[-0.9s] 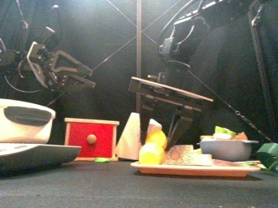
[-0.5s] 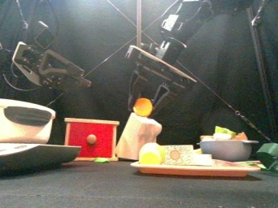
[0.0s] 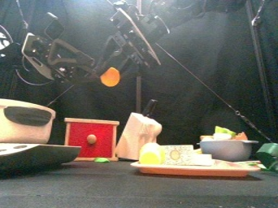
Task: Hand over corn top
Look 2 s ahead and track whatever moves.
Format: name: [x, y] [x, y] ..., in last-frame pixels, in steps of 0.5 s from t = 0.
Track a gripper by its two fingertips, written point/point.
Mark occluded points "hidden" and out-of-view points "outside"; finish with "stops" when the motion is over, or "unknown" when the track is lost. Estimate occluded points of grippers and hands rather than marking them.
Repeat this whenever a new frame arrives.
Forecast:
yellow toy corn top: [110, 77] [107, 78] [104, 77] [103, 74] [103, 72]
left gripper: [94, 63]/[98, 78] [98, 73]/[98, 76] [101, 79]/[98, 72] [102, 82]/[98, 67] [103, 79]/[98, 66]
right gripper: [97, 75]/[116, 80] [96, 73]/[114, 83] [94, 70]/[110, 84] [91, 68]/[108, 82] [92, 66]/[109, 81]

